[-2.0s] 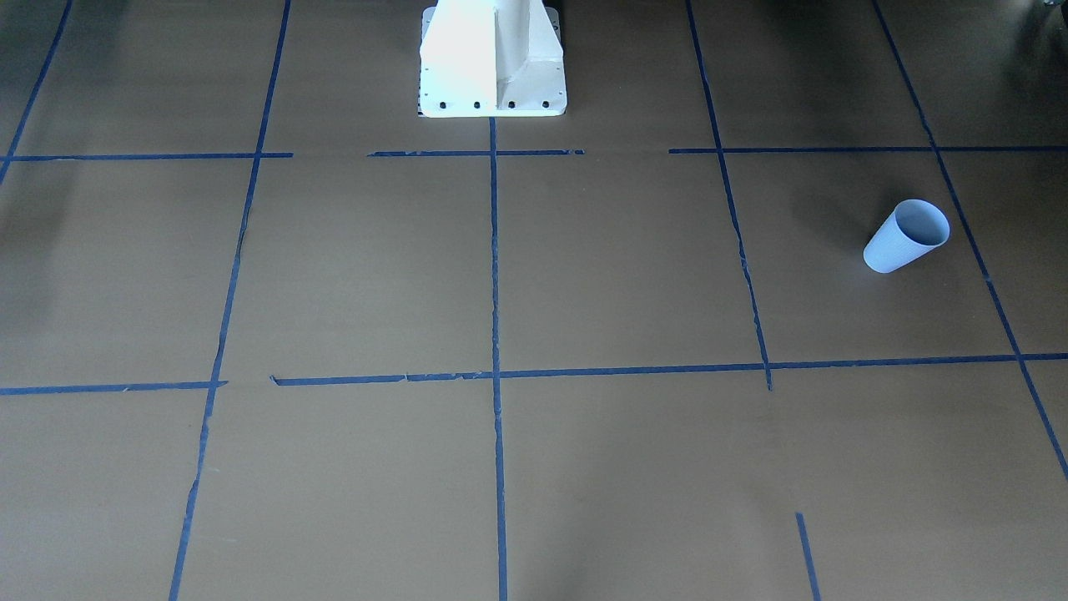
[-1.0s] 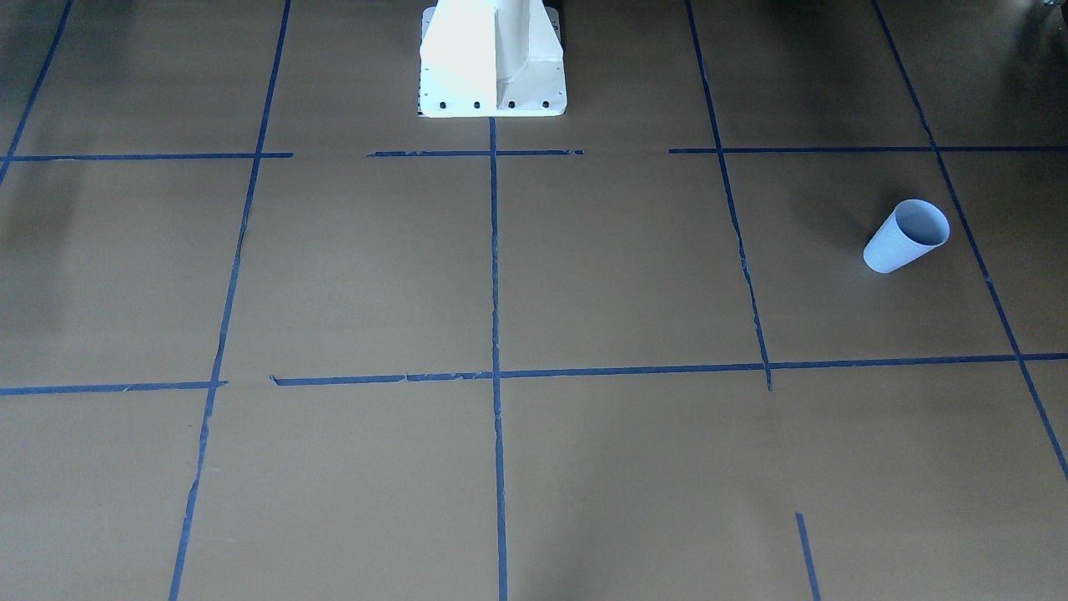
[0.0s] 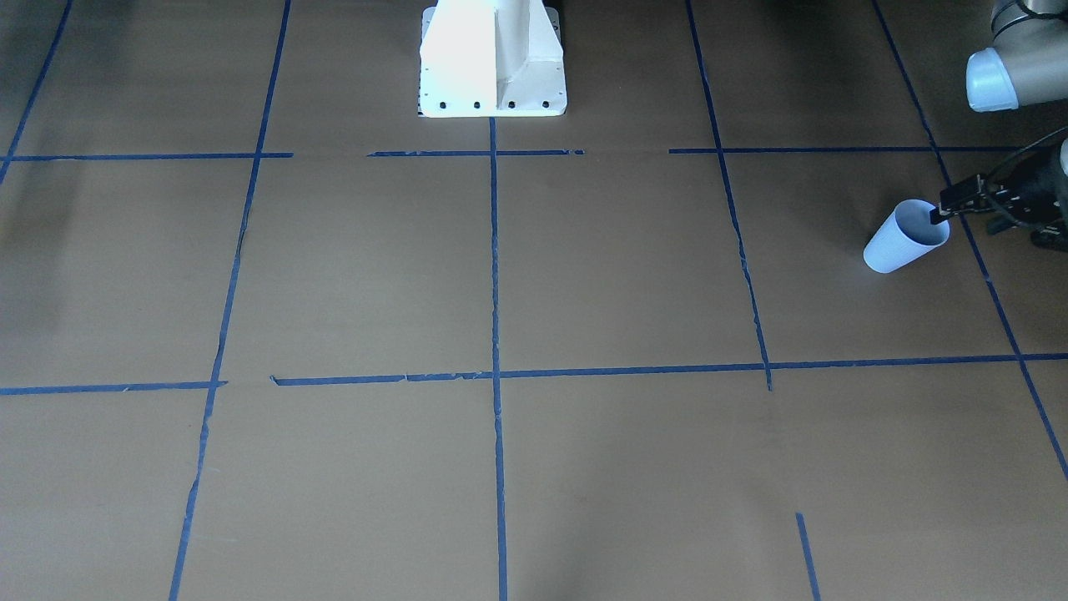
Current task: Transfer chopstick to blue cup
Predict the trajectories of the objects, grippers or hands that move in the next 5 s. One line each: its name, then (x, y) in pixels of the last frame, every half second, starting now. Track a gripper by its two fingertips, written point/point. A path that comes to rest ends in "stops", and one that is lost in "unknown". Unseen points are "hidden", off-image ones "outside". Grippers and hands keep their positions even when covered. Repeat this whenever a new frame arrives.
light blue cup: (906, 235) (908, 237) (864, 239) (718, 240) (573, 241) (498, 243) stops
robot's left gripper: (987, 229)/(933, 219) (968, 250)/(918, 241) (914, 249)/(908, 248) (756, 226)/(754, 226) (563, 228)/(560, 228) (516, 244)/(513, 244) (521, 247)/(518, 247) (518, 244)/(516, 244) (537, 235)/(505, 238) (579, 191)/(519, 190) (594, 180)/(533, 179)

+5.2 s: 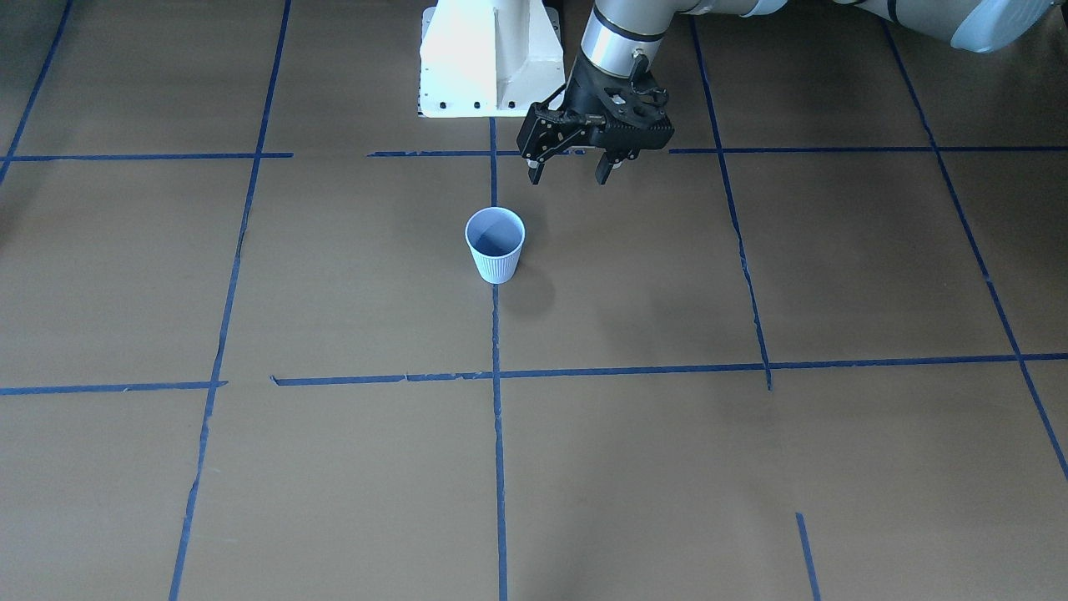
pink chopstick: hidden hidden hidden hidden hidden hidden hidden hidden (8, 245) (200, 221) (403, 197)
robot's left gripper: (596, 181)/(536, 180) (599, 180)/(538, 179) (600, 177)/(540, 176) (603, 177)/(542, 176) (603, 173)/(542, 172) (601, 168)/(540, 165) (601, 168)/(540, 165) (601, 168)/(540, 165) (603, 170)/(542, 167) (631, 184)/(566, 180) (661, 191)/(595, 187)
robot's right gripper: outside outside outside outside outside outside outside outside outside (130, 202)/(124, 204) (403, 196)/(397, 198)

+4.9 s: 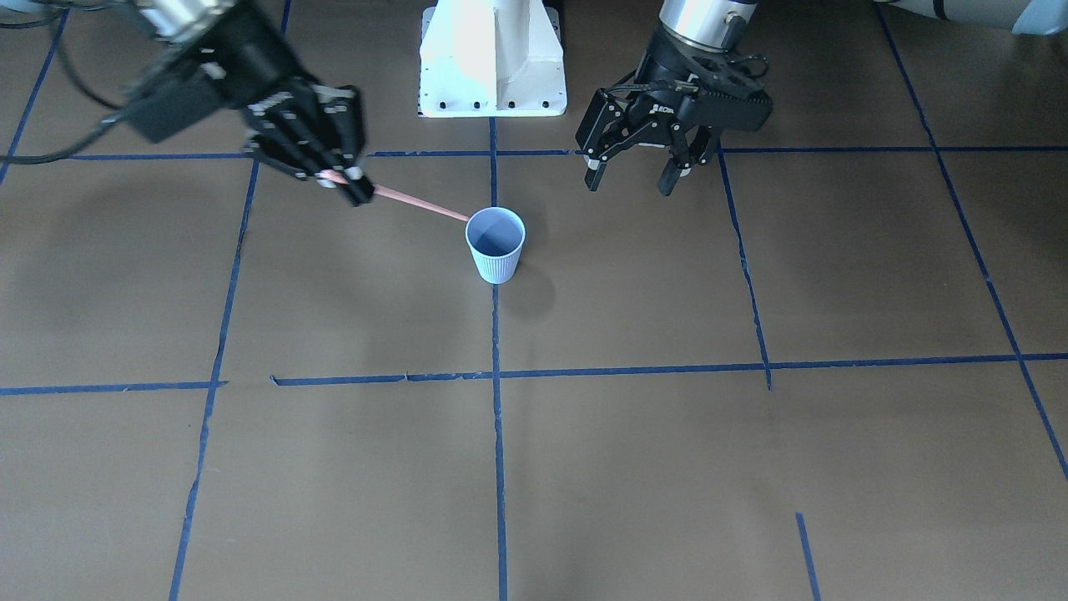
pink chopstick: (394, 195) (456, 204) (469, 223) (475, 243) stops
robot's left gripper: (658, 191)/(592, 186) (664, 193)/(599, 189) (664, 194)/(599, 190) (664, 193)/(599, 190) (684, 196)/(618, 192) (814, 208)/(744, 202) (1023, 205)/(940, 191) outside outside outside outside
robot's right gripper: (378, 196)/(372, 199) (448, 199)/(441, 201) (441, 208)/(435, 210) (457, 205)/(438, 209) (409, 194)/(351, 204) (197, 225)/(127, 236) outside outside outside outside outside

